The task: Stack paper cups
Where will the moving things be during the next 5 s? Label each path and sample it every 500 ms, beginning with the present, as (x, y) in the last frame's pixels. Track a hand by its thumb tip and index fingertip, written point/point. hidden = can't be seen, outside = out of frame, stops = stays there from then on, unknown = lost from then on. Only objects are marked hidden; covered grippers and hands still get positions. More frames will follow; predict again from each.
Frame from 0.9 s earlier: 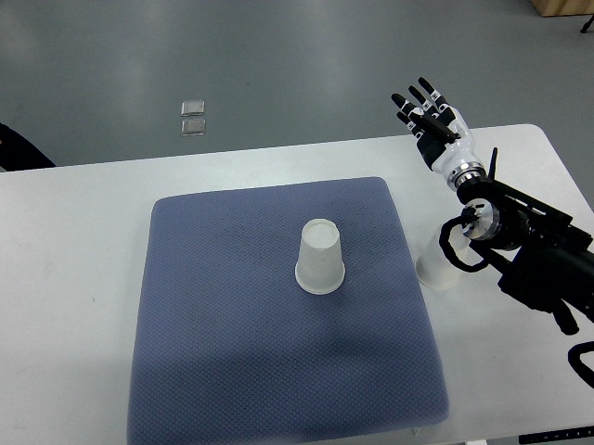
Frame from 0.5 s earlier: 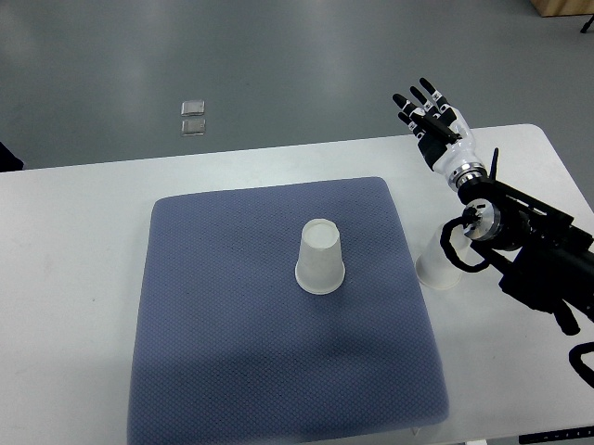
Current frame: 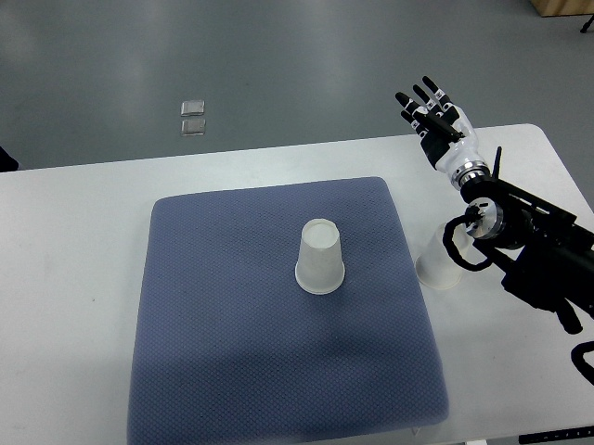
white paper cup: (442, 258) (442, 258) (442, 258) (442, 258) (442, 258) (442, 258) (442, 258) (442, 259) (443, 260) (443, 256) (433, 211)
five-fingered robot hand: (398, 95)/(425, 79) (413, 78)/(441, 61) (441, 128)/(437, 91) (470, 179)/(433, 121) (491, 234)/(435, 181) (482, 257)/(427, 211) (467, 270)/(415, 226) (459, 271)/(415, 236) (453, 270)/(420, 245) (446, 265)/(421, 248) (439, 220)/(412, 203)

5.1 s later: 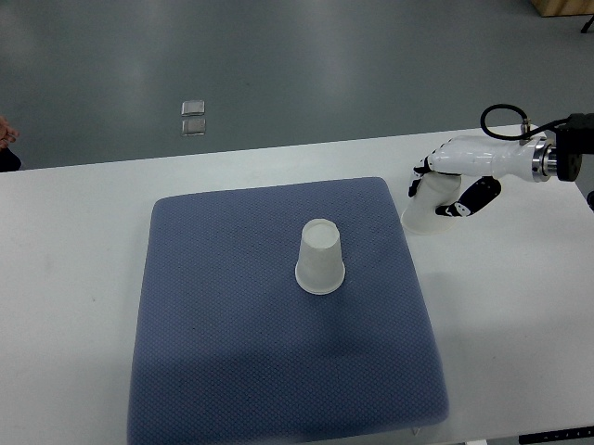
white paper cup: (431, 202) (382, 189) (335, 192) (317, 209) (314, 220) (311, 231) (321, 250) stops
five-fingered robot hand: (437, 211)/(410, 195) (389, 197)/(358, 184) (342, 199)/(307, 187) (325, 217)/(290, 205) (322, 227)/(288, 216) (319, 238)/(285, 227) (320, 240)/(260, 213) (313, 233)/(247, 195) (318, 158)/(288, 107) (335, 72)/(351, 19) (354, 97)/(377, 70)

